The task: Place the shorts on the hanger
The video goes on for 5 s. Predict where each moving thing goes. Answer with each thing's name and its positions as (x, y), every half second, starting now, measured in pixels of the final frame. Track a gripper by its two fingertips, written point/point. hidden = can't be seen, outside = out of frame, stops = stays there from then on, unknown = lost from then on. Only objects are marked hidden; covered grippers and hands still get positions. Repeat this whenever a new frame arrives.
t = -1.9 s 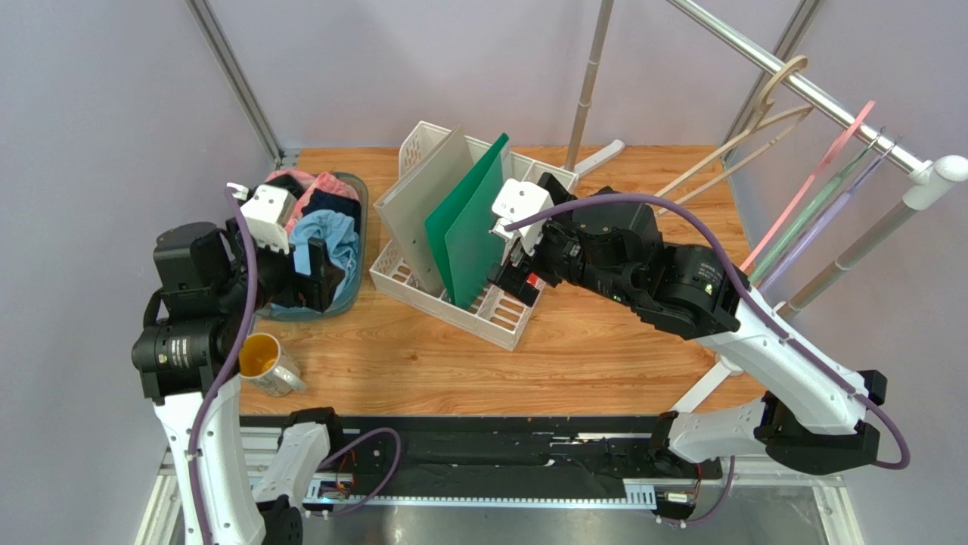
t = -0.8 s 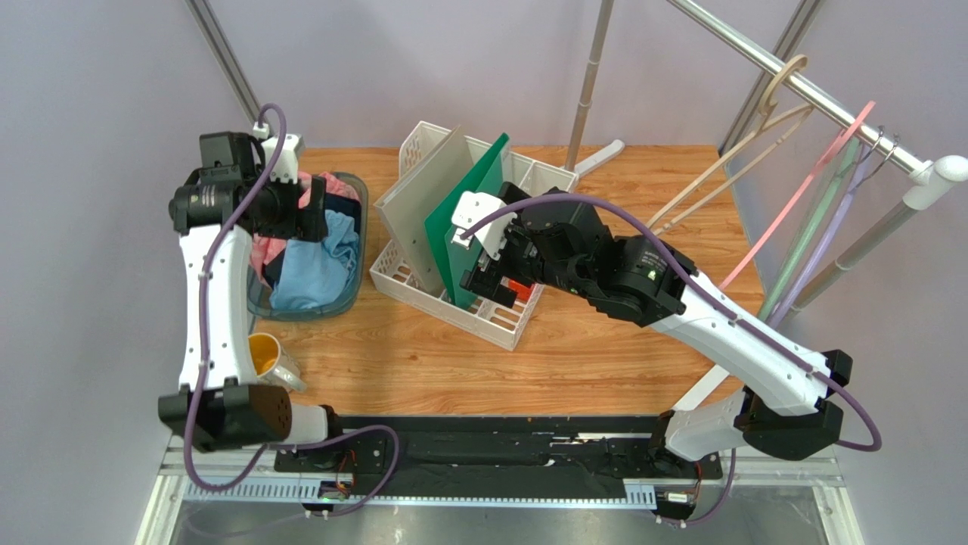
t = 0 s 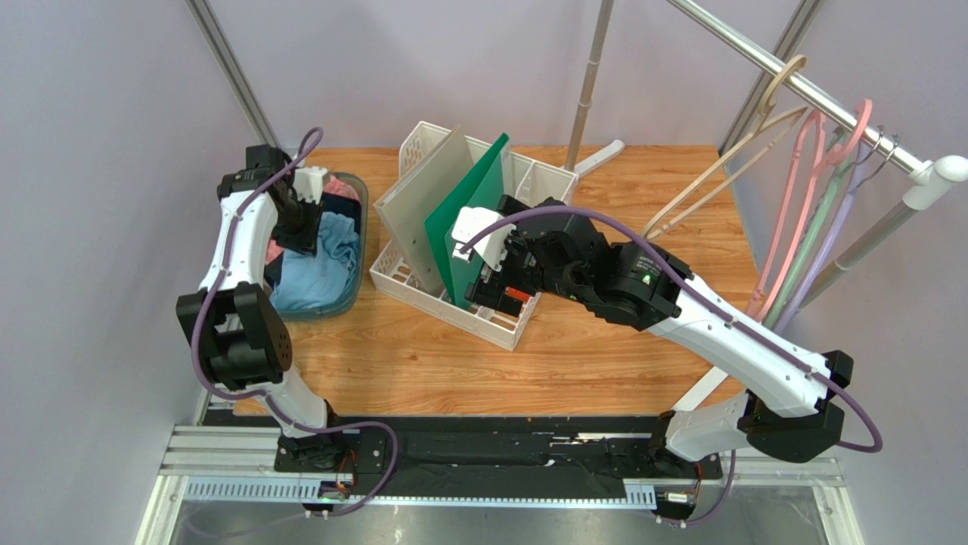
light blue shorts: (316, 265) (313, 261) (308, 240) (307, 226) (315, 212) (314, 227) (319, 232) (334, 225) (362, 260) (445, 316) (453, 346)
navy blue garment: (312, 230) (310, 231) (297, 234) (284, 238) (269, 256) (270, 256) (271, 256) (274, 254) stops
robot's left gripper: (307, 252)/(315, 254) (302, 236)/(302, 236) (283, 178)/(283, 178) (263, 130)/(263, 130) (245, 77)/(245, 77) (235, 65)/(235, 65) (252, 69)/(252, 69) (270, 75)/(270, 75) (285, 123)/(285, 123) (359, 263)/(359, 263) (365, 325)/(365, 325)
robot's right gripper: (487, 285)/(508, 230) (487, 285)/(508, 230) (487, 285)/(508, 230) (487, 283)/(509, 229) (479, 288)/(504, 233) (404, 293)/(425, 237) (370, 349)/(380, 284) (355, 297)/(387, 248) (441, 255)/(441, 255) (554, 279)/(554, 279) (509, 330)/(509, 330)

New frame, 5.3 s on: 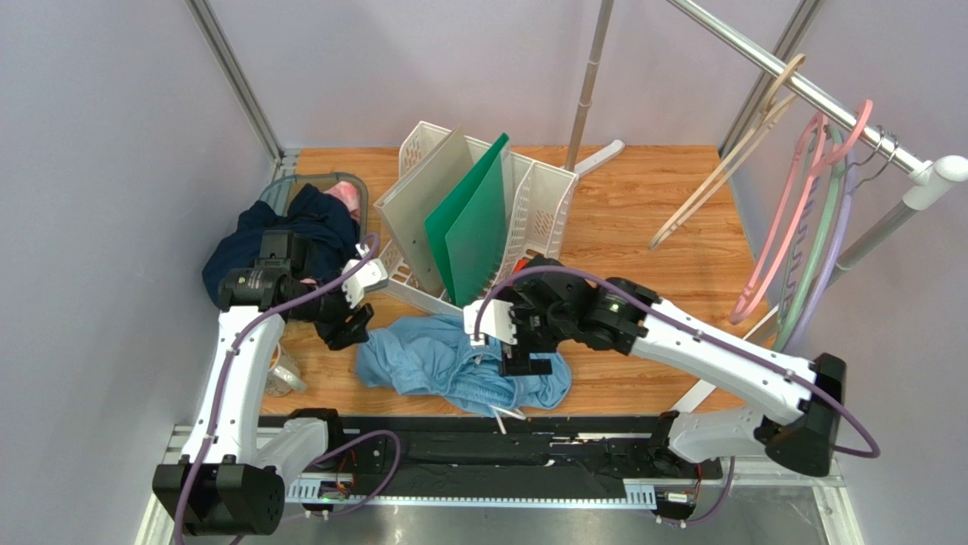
robot's left gripper: (358, 315)/(369, 339) (392, 349)/(386, 380) (398, 363)/(387, 393) (409, 378)/(390, 408) (425, 384)/(425, 384) (409, 322)/(409, 322) (403, 315)/(409, 326) (395, 272)/(409, 302) (487, 186)/(502, 234) (623, 202)/(646, 242) (653, 210)/(669, 231)
robot's right gripper: (517, 363)/(512, 316) (524, 421)/(509, 386) (514, 428)/(499, 398) (504, 374)/(504, 374) (530, 371)/(530, 371) (536, 337)/(536, 337) (521, 350)/(525, 309) (546, 326)/(556, 268) (657, 232)/(715, 177) (733, 241)/(809, 219) (749, 236)/(827, 223)

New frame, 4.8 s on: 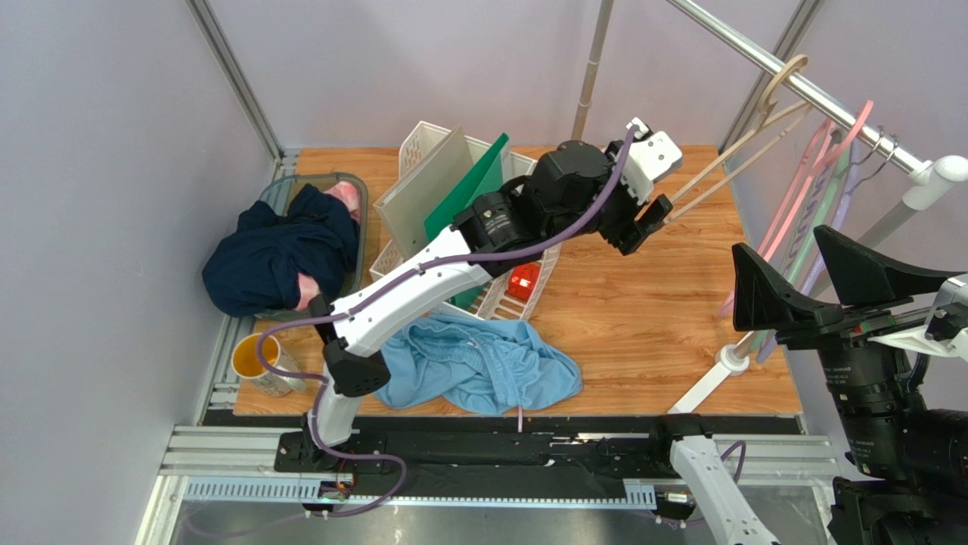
beige hanger: (732, 156) (747, 145) (736, 130) (675, 113) (570, 103) (520, 64) (524, 58) (521, 63) (524, 65) (528, 65) (531, 69)
robot's left gripper: (640, 191)/(666, 225) (668, 218)/(668, 218) (657, 205)/(657, 205) (587, 207)/(587, 207) (477, 195)/(477, 195) (438, 130)/(438, 130) (452, 128)/(452, 128) (451, 140)/(451, 140) (453, 146)/(459, 160) (440, 158)/(450, 190) (421, 200)/(429, 237)
robot's right gripper: (740, 238)/(817, 222) (767, 244)/(852, 236) (797, 232)/(881, 240) (754, 215)/(834, 209) (658, 102)/(692, 104) (655, 86)/(668, 97) (617, 65)/(626, 83) (599, 72)/(599, 72) (597, 74)/(597, 74) (603, 70)/(603, 70) (613, 68)/(614, 68)

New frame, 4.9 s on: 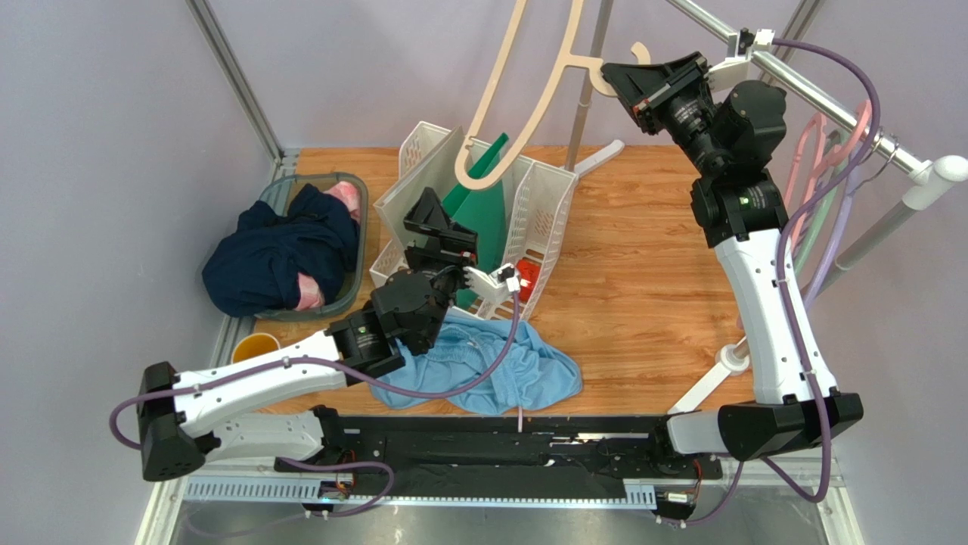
beige hanger: (532, 64) (527, 92) (506, 192) (498, 308) (505, 353) (510, 354) (512, 350) (513, 354) (518, 355) (544, 356) (555, 354)
robot's left gripper: (432, 191)/(439, 225) (399, 216)/(414, 259) (292, 172)/(354, 204) (332, 233)/(377, 271) (384, 299)/(393, 350) (418, 336)/(414, 372) (431, 352)/(431, 352) (424, 365)/(424, 365) (430, 364)/(430, 364) (423, 334)/(425, 356) (414, 347)/(411, 363)
robot's right gripper: (610, 68)/(610, 69) (616, 74)/(616, 74) (585, 176)/(585, 176) (557, 282)/(557, 282) (540, 330)/(540, 330) (532, 331)/(532, 331) (530, 328)/(530, 328) (545, 366)/(552, 309) (513, 360)/(514, 329) (533, 347)/(533, 346) (541, 350)/(541, 349)

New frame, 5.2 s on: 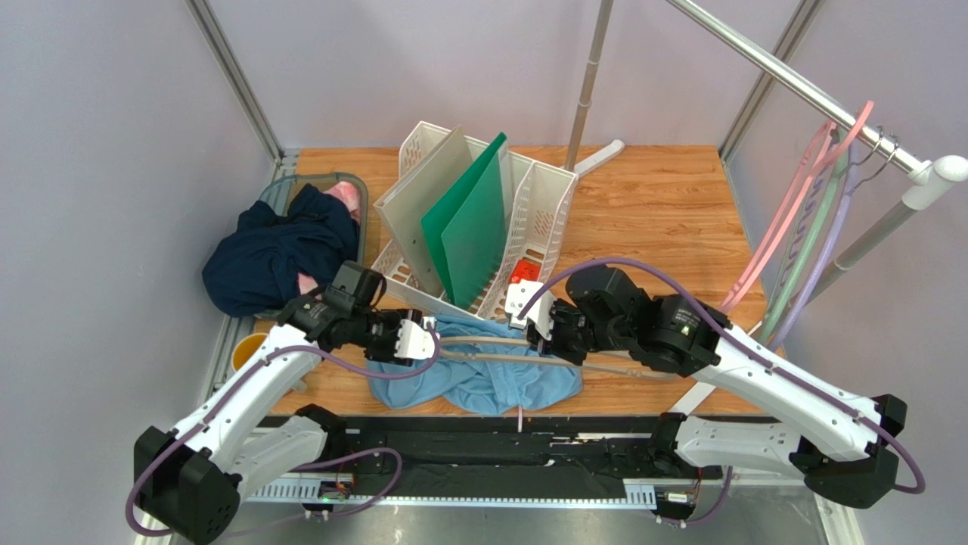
beige hanger: (552, 351) (538, 344) (525, 340) (511, 335) (502, 332) (501, 333) (498, 328) (490, 319) stops
robot's left gripper: (413, 331)/(408, 355) (413, 312)/(408, 339) (409, 328)/(409, 328) (408, 326)/(408, 326) (423, 332)/(423, 334) (400, 320)/(400, 355) (417, 338)/(417, 340) (420, 342)/(421, 347) stops
robot's right gripper: (534, 344)/(534, 343) (525, 340)/(525, 339) (517, 335)/(517, 335) (492, 334)/(492, 333) (468, 337)/(468, 336) (472, 333)/(472, 333) (468, 335)/(468, 331) (502, 401)/(500, 359) (508, 434)/(492, 406) (527, 420)/(512, 401) (543, 374)/(537, 362)

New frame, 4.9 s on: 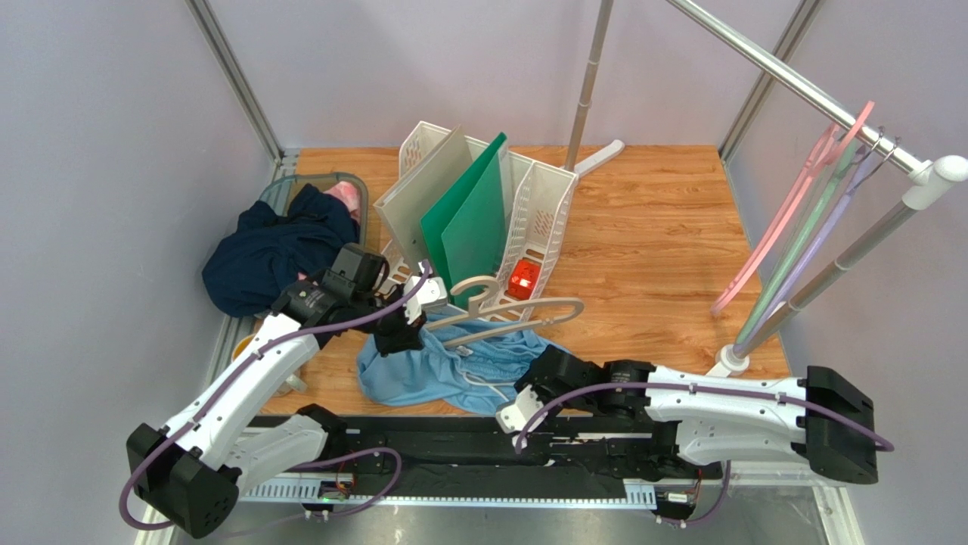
beige hanger: (490, 315) (492, 311) (493, 309) (493, 309) (491, 311) (482, 320) (469, 336) (470, 340) (474, 343) (477, 341) (482, 335)
robot's left gripper: (422, 342)/(423, 346) (424, 336)/(425, 340) (425, 336)/(426, 340) (424, 336)/(426, 340) (424, 337)/(425, 341) (416, 340)/(417, 344) (400, 350)/(400, 355) (399, 349)/(399, 354) (402, 355)/(402, 359) (409, 345)/(408, 350) (421, 340)/(421, 346)
robot's right gripper: (541, 378)/(534, 365) (547, 387)/(539, 377) (539, 387)/(531, 377) (537, 390)/(531, 384) (531, 386)/(529, 385) (562, 372)/(562, 372) (587, 352)/(587, 352) (588, 356)/(588, 356) (591, 383)/(569, 336) (529, 353)/(527, 317) (516, 363)/(515, 344)

